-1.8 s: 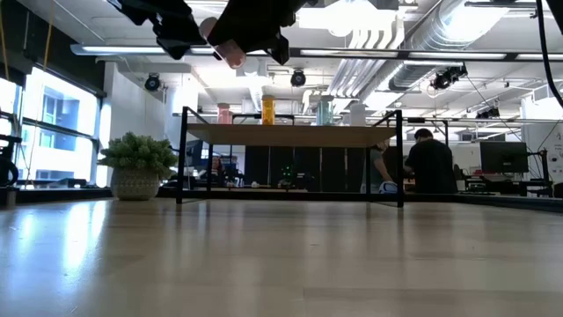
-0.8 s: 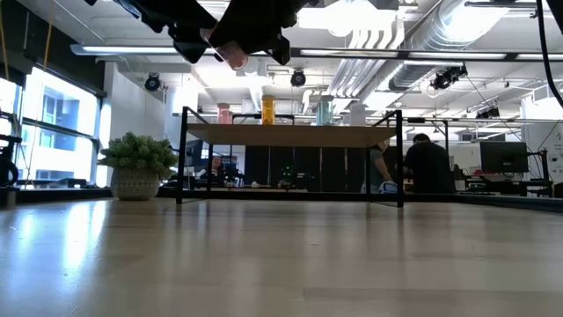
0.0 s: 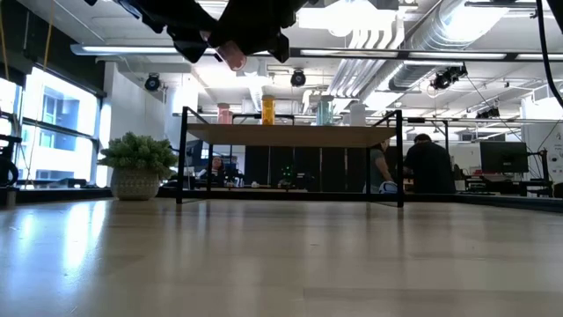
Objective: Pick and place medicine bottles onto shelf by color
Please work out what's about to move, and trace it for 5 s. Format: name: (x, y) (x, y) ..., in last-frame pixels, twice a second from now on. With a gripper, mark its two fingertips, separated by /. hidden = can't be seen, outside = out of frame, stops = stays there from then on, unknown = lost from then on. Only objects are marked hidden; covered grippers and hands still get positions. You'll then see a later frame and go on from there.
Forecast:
pink medicine bottle: (223, 47) (225, 58) (219, 60) (212, 60) (209, 53) (212, 70) (215, 95) (217, 103) (221, 111) (216, 110) (216, 110)
robot's left gripper: (224, 41)/(216, 30) (224, 50)/(218, 41) (220, 63)/(214, 56) (212, 60)/(210, 57) (207, 46)/(209, 43) (213, 59)/(215, 56) (216, 90)/(217, 88) (218, 94)/(218, 92) (222, 106)/(222, 104) (215, 106)/(216, 105) (217, 106)/(217, 104)
robot's right gripper: (212, 48)/(218, 59) (212, 48)/(221, 64) (226, 40)/(234, 56) (256, 23)/(261, 39) (282, 47)/(288, 59) stops

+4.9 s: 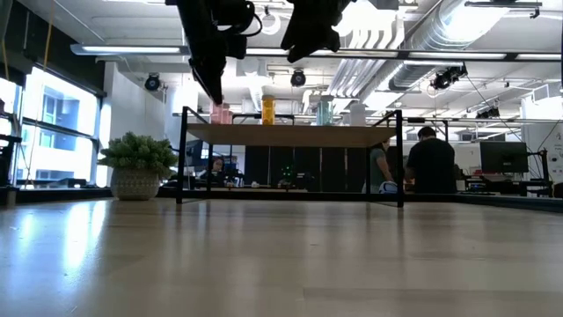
robot's left gripper: (217, 106)/(217, 104) (217, 106)/(217, 104) (215, 107)/(216, 106) (217, 104)/(217, 102) (211, 83)/(211, 81) (200, 34)/(200, 26) (173, 10)/outside (133, 27)/(112, 3) (79, 66)/(48, 40) (1, 92)/outside outside
robot's right gripper: (284, 50)/(290, 61) (284, 50)/(290, 61) (284, 50)/(290, 61) (284, 50)/(290, 61) (288, 52)/(294, 64) (310, 23)/(314, 36) (338, 12)/(338, 20) (362, 45)/(363, 48) (391, 80)/(390, 84) (391, 73)/(392, 77) (391, 73)/(392, 77)

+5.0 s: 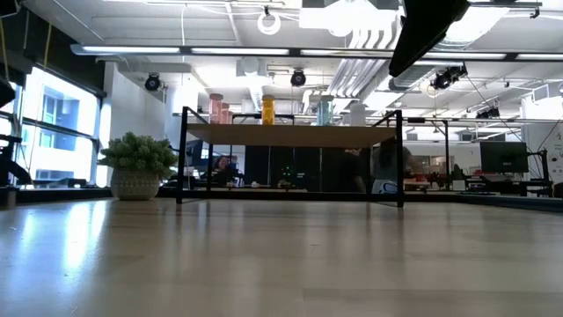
white medicine bottle: hidden hidden hidden hidden hidden hidden hidden hidden (18, 145) (151, 77) (206, 40)
robot's left gripper: outside outside outside outside outside outside outside outside (13, 204)/outside (172, 116)/(155, 101) (238, 65)/(233, 54)
robot's right gripper: (391, 73)/(392, 77) (392, 73)/(393, 78) (392, 73)/(393, 78) (401, 72)/(400, 80) (399, 70)/(397, 78) (392, 66)/(391, 75) (389, 63)/(388, 73) (387, 61)/(386, 71) (359, 32)/(357, 47) (351, 19)/(349, 38) outside

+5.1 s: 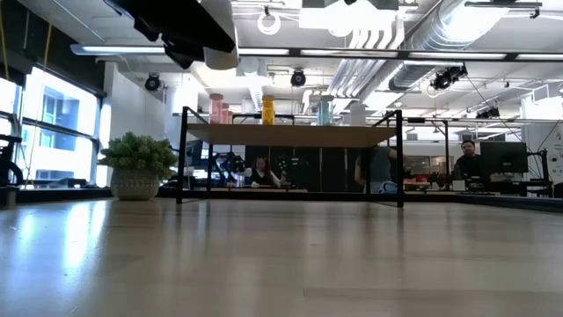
white medicine bottle: (217, 33) (203, 65) (210, 98) (221, 85) (230, 73) (230, 72) (230, 73) (230, 74) (238, 74) (277, 68) (316, 62)
robot's left gripper: (239, 63)/(235, 52) (221, 94)/(214, 84) (226, 129)/(220, 123) (238, 117)/(232, 109) (249, 104)/(244, 95) (249, 103)/(244, 94) (250, 104)/(246, 94) (249, 104)/(244, 93) (249, 104)/(244, 93) (252, 96)/(244, 80) (241, 80)/(232, 61)
robot's right gripper: outside outside/(255, 15) (221, 26)/(229, 50) (213, 41)/(223, 64) (215, 42)/(223, 65) (217, 46)/(222, 61) (217, 47)/(222, 62) (219, 49)/(224, 65) (219, 49)/(225, 65) (240, 44)/(246, 58) (282, 15)/(288, 23)

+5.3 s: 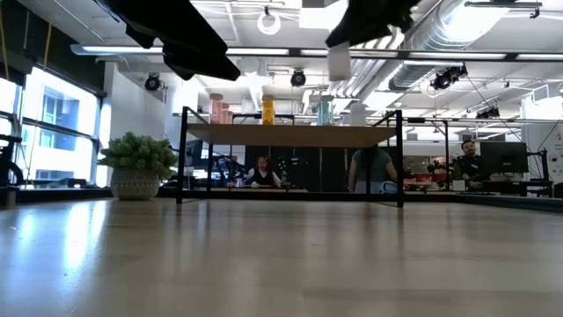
white medicine bottle: (339, 58) (359, 78) (368, 100) (368, 110) stops
robot's left gripper: (238, 77)/(227, 57) (239, 76)/(228, 55) (239, 77)/(228, 56) (239, 77)/(228, 56) (238, 79)/(226, 59) (238, 79)/(226, 59) (232, 54)/(219, 31) (189, 14)/outside (154, 35)/(124, 6) (143, 49)/(116, 27) (153, 59)/(132, 41)
robot's right gripper: (324, 42)/(332, 44) (359, 57)/(367, 59) (359, 91)/(367, 93) (358, 100)/(365, 103) (358, 102)/(366, 105) (355, 98)/(366, 103) (358, 76)/(367, 83) outside/(385, 12) (413, 34)/(409, 46) (426, 68)/(420, 80) (439, 76)/(433, 87)

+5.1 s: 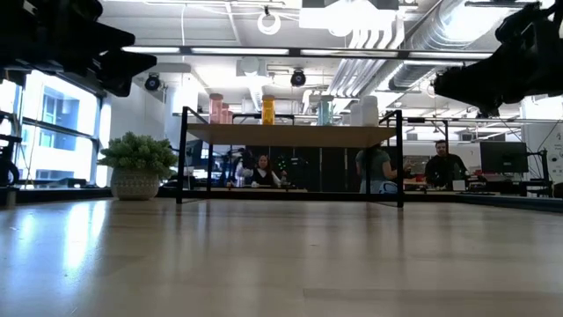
robot's left gripper: (155, 61)/(135, 43) (153, 77)/(133, 59) stops
robot's right gripper: (439, 80)/(433, 89) (439, 89)/(435, 95) (435, 95)/(436, 100) stops

